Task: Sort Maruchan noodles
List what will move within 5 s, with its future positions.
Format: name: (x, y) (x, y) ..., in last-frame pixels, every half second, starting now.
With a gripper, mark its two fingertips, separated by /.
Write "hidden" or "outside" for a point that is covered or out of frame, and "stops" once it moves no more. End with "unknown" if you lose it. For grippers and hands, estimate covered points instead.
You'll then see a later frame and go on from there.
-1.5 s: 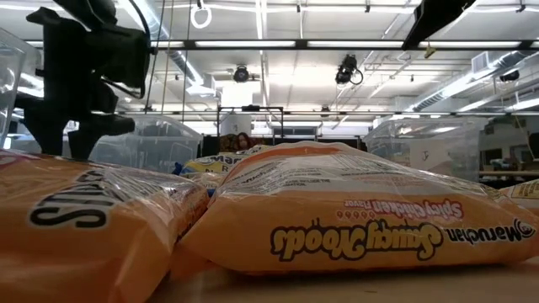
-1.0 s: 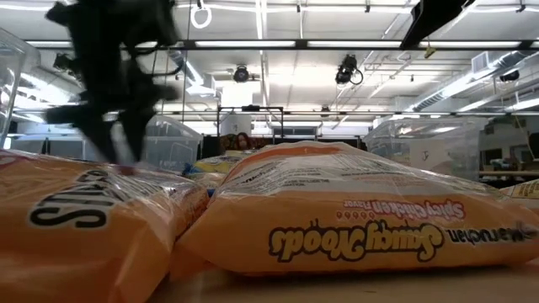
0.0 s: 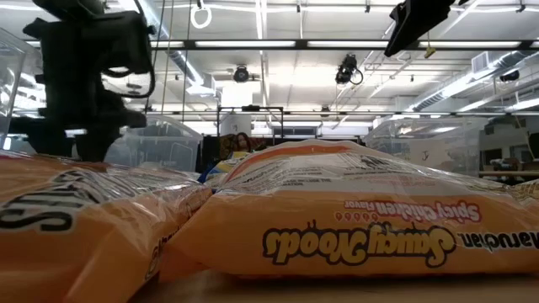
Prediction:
orange Saucy Noods spicy chicken packet: (364, 212) (374, 215) (385, 218) (389, 219) stops
blue and yellow ramen packet: (251, 168) (361, 167) (471, 166) (517, 165) (526, 164) (533, 165) stops
yellow-green lime chili shrimp ramen packet: hidden hidden (263, 185) (263, 185) (263, 185) hidden hidden hidden hidden (318, 138) (328, 83)
robot's left gripper: (62, 192)/(86, 192) (229, 99)/(240, 72) (208, 52)/(214, 24) (208, 44)/(213, 19) (181, 39)/(184, 15) (173, 40)/(175, 15) (171, 42)/(174, 18) (174, 45)/(177, 22) (174, 44)/(177, 22) (179, 34)/(182, 10) (179, 27)/(176, 4)
robot's right gripper: (391, 54)/(387, 56) (344, 55)/(343, 60) (293, 112)/(294, 114) (340, 190)/(336, 185) (290, 133)/(290, 132) (375, 186)/(366, 180) (341, 164)/(353, 164) (319, 164)/(340, 166) (340, 196)/(353, 190) (333, 171)/(333, 171) (323, 45)/(323, 46)

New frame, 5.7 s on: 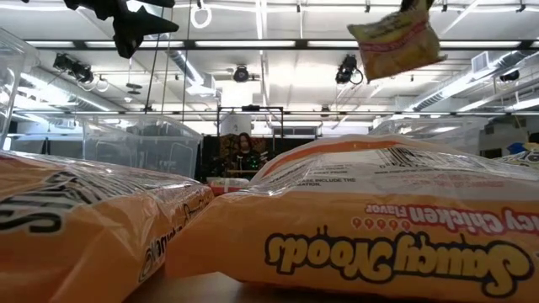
yellow-green lime chili shrimp ramen packet: (397, 42) (405, 88) (422, 107) (432, 125) (428, 137) (421, 146) (424, 155) (429, 158) (437, 159) stops
robot's left gripper: (179, 27)/(177, 4) (179, 27)/(177, 4) (179, 27)/(177, 4) (179, 27)/(177, 4) (179, 27)/(177, 4) (179, 27)/(177, 4) (179, 27)/(177, 4) (179, 27)/(177, 4) (179, 27)/(177, 4) (180, 28)/(178, 6) (183, 13)/outside
robot's right gripper: (400, 15)/(400, 15) (411, 67)/(411, 67) (432, 89)/(432, 89) (443, 105)/(443, 105) (426, 109)/(426, 109) (426, 127)/(426, 127) (429, 132)/(429, 132) (436, 150)/(436, 150) (440, 127)/(435, 128) (395, 71)/(396, 75) (318, 61)/(325, 72)

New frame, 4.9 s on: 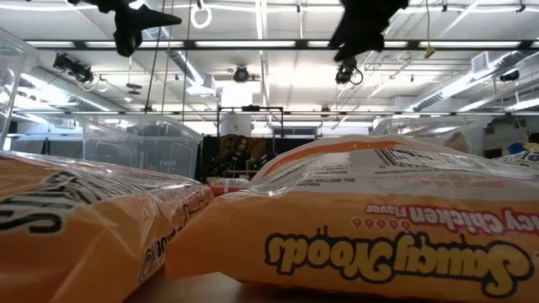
robot's left gripper: (182, 19)/outside outside outside outside outside outside outside outside outside outside outside
robot's right gripper: (328, 49)/(334, 61) (294, 102)/(308, 105) (302, 165)/(313, 158) (319, 197)/(327, 190) (309, 129)/(310, 129) outside outside outside outside outside outside

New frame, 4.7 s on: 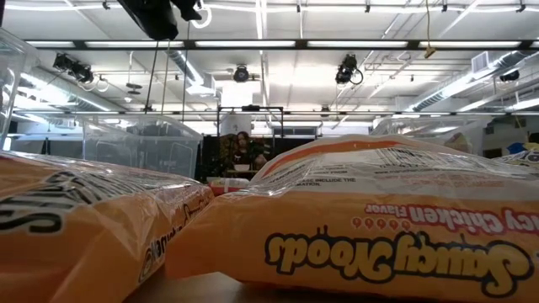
red and yellow ramen packet: hidden hidden hidden hidden hidden hidden hidden (127, 145) (134, 147) (145, 136) (157, 146)
robot's left gripper: outside outside outside outside outside outside (129, 87)/(130, 86) (118, 143)/(114, 144) (123, 147)/(117, 145) (127, 138)/(123, 138) (149, 142)/(147, 145)

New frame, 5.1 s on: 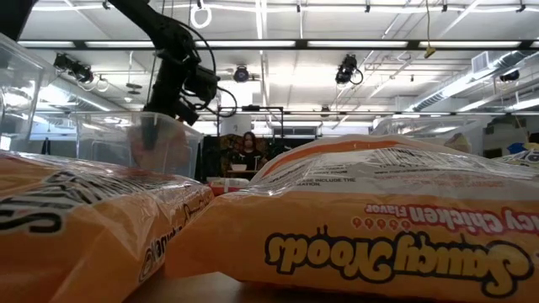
red and yellow ramen packet: (159, 150) (158, 167) hidden hidden hidden hidden hidden hidden hidden hidden hidden
robot's left gripper: (150, 146)/(148, 149) (152, 144)/(149, 150) (148, 140)/(145, 147) (148, 133)/(149, 129) (142, 156)/(146, 156) (137, 168)/(141, 166) (141, 181)/(138, 183) (151, 183)/(151, 184) (140, 161)/(140, 161) (149, 161)/(151, 161) (152, 160)/(150, 162)

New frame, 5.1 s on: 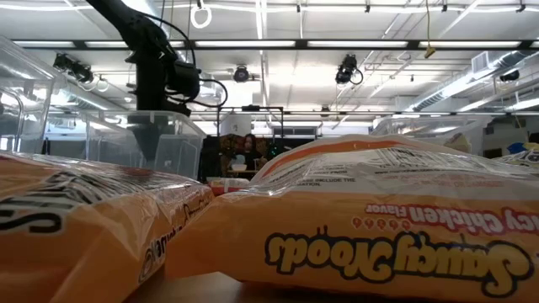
orange Maruchan stir-fry noodle packet: (82, 228) (82, 228) (82, 228) (82, 228) (82, 228) (84, 227) (98, 221) stops
clear plastic bin: (144, 151) (144, 151) (144, 151) (144, 151) (144, 151) (144, 151) (144, 151) (144, 151) (144, 151) (148, 151) (156, 151)
clear plastic bin: (24, 108) (24, 108) (24, 108) (24, 108) (30, 107) (76, 102) (125, 107) stops
robot's left gripper: (152, 158)/(149, 160) (139, 147)/(142, 150) (96, 76)/(101, 69) outside outside (159, 118)/(163, 105) (209, 80)/(216, 69) (162, 110)/(167, 109) (153, 158)/(153, 158) (157, 174)/(156, 174) (165, 183)/(164, 186)

